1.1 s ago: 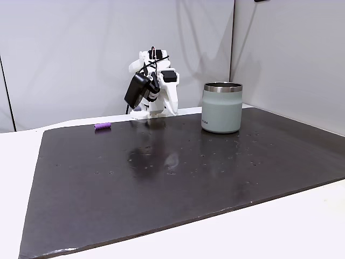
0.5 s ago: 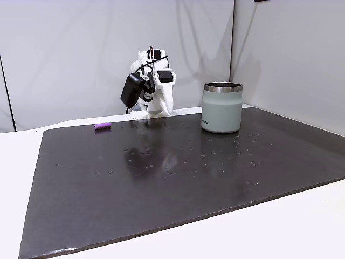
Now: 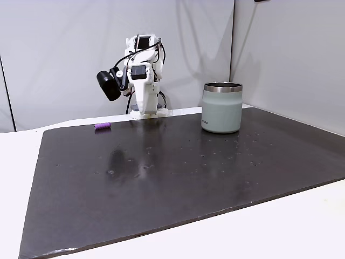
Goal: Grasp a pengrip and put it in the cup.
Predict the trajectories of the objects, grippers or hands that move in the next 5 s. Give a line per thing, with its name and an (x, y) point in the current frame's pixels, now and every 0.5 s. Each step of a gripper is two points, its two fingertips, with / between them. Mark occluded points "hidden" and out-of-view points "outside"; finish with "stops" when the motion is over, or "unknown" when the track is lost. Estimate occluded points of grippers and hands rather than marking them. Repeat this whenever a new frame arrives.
white robot gripper: (142, 114)/(143, 113) (116, 124)/(117, 122) (104, 129)/(105, 126) (98, 129)/(100, 126) (91, 126)/(92, 123) (104, 122)/(101, 119) (116, 117)/(111, 114) (114, 122)/(108, 118) (111, 127)/(105, 122) (106, 127)/(102, 123) (105, 122)/(102, 120)

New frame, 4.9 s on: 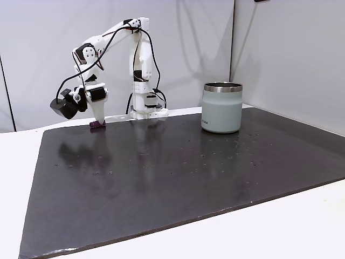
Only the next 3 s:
purple pen grip: (98, 124) (111, 114) (135, 103) (174, 89) (213, 75) hidden hidden
white robot gripper: (102, 124)/(100, 122) (116, 115)/(114, 112) (140, 104)/(136, 101) (179, 89)/(173, 88) (217, 75)/(210, 74) (235, 67)/(220, 72) (242, 64)/(222, 73)

